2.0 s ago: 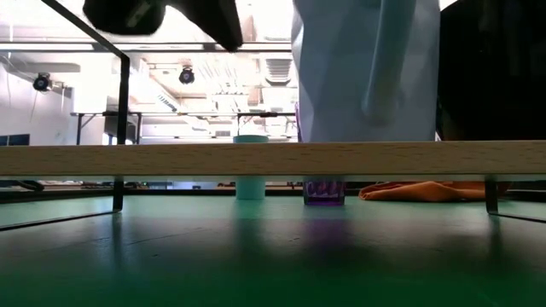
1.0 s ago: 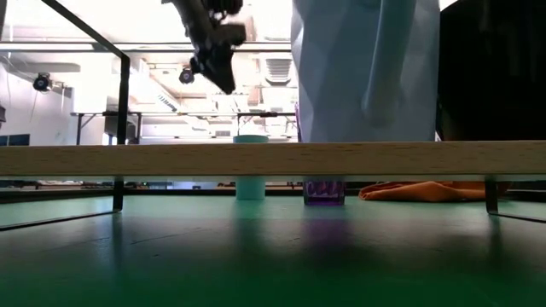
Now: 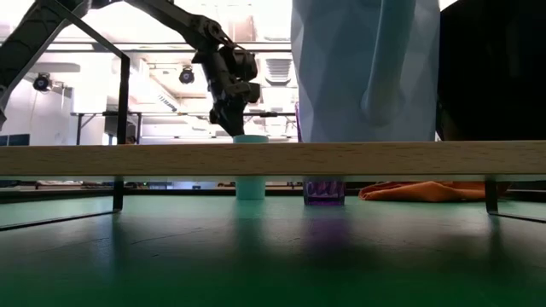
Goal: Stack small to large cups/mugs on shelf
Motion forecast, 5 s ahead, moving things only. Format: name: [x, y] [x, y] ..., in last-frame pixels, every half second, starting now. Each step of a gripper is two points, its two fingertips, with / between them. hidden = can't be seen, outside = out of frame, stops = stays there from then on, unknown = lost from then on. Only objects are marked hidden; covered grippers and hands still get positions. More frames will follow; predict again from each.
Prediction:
teal plastic cup: [250, 167] [249, 167] [243, 129] [229, 36] [226, 41] [239, 53] [220, 50] stops
robot's left gripper: [239, 139]/[241, 136] [244, 148]/[247, 146] [242, 144]/[242, 144] [231, 40]/[231, 40] [230, 24]/[230, 24] [237, 28]/[237, 28] [211, 43]/[211, 43] [210, 42]/[215, 36] outside outside [145, 4]/outside
robot's right gripper: [329, 68]/[339, 77] [329, 68]/[339, 77] [330, 68]/[340, 77] [332, 70]/[341, 78] [333, 68]/[340, 77] [344, 73]/[349, 81] [344, 73]/[349, 81] [340, 69]/[344, 78] [343, 82]/[347, 91] [325, 114]/[331, 122] [307, 128]/[312, 134]

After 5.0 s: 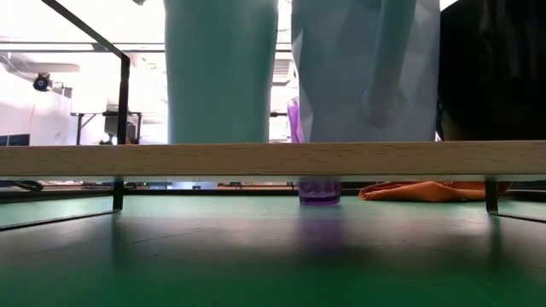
purple faceted cup: [317, 151] [273, 161] [229, 171] [194, 179] [198, 180] [196, 165] [189, 127] [181, 90] [162, 57] [137, 28] [113, 6]
robot's left gripper: [145, 4]/outside [122, 28]/[125, 24] [111, 48]/[114, 45] [109, 86]/[114, 82] [131, 127]/[142, 112] [160, 162]/[173, 145] [196, 173]/[202, 162] [199, 123]/[199, 123] outside outside outside
robot's right gripper: [307, 128]/[312, 134] [254, 127]/[258, 131] [224, 100]/[225, 101] [234, 103]/[238, 108] [243, 74]/[257, 88] [246, 69]/[261, 84] [254, 77]/[269, 90] [262, 80]/[276, 91] [279, 77]/[291, 86] [286, 77]/[298, 87] [298, 67]/[307, 79]

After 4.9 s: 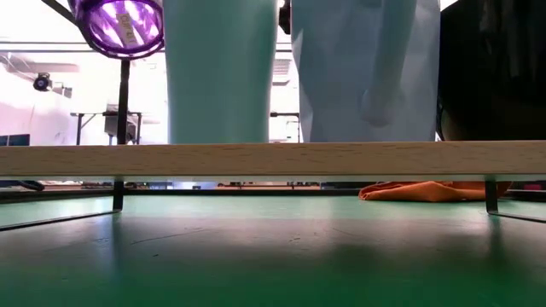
purple faceted cup: [117, 4] [96, 12] [76, 19] [106, 27] [116, 30] [114, 32] [102, 40] [94, 53] [90, 55] stops
robot's right gripper: [298, 71]/[307, 82] [298, 51]/[304, 67] [249, 39]/[249, 40] [212, 14]/[212, 15] outside/[181, 1] outside [151, 3]/[151, 4] [147, 45]/[147, 46] [150, 46]/[151, 47] [151, 47]/[151, 48] [155, 55]/[156, 56]

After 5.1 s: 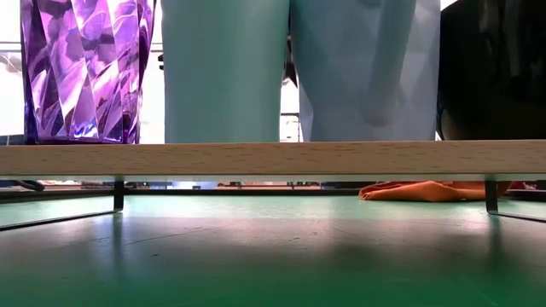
purple faceted cup: [87, 53] [87, 53] [87, 53] [100, 51] [102, 51] [103, 52] stops
robot's right gripper: [158, 59]/[158, 60] [169, 67]/[169, 68] [174, 71]/[174, 72] [175, 73]/[175, 73] [201, 21]/[201, 22] [285, 45]/[285, 46] [302, 99]/[302, 99] [266, 82]/[266, 82] [264, 61]/[264, 62] outside outside

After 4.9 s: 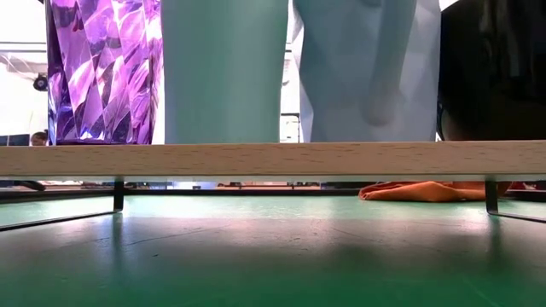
teal plastic cup: [224, 41] [224, 41] [224, 41] [224, 41] [224, 41] [224, 41] [223, 41] [218, 43] [213, 45] stops
robot's left gripper: outside [115, 8]/[112, 4] [132, 16]/[128, 11] [141, 21]/[136, 15] [134, 24]/[128, 18] [144, 34]/[139, 28] [143, 34]/[138, 28] [143, 34]/[138, 28] [143, 34]/[138, 28] [143, 34]/[137, 28] [176, 20]/[172, 15]

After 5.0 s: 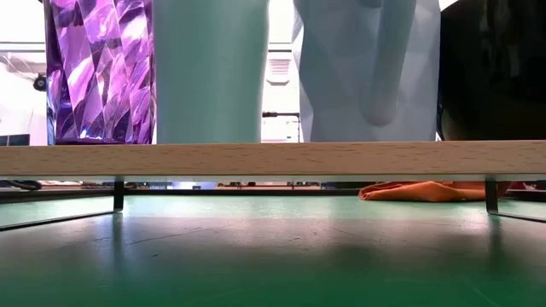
purple faceted cup: [104, 55] [104, 55] [91, 52] [83, 49] stops
robot's left gripper: [176, 20]/[172, 15] [167, 36]/[162, 29] [144, 22]/[137, 13] [155, 30]/[150, 23] [139, 18]/[132, 8] [132, 15]/[124, 5] [133, 22]/[126, 13] outside outside outside outside

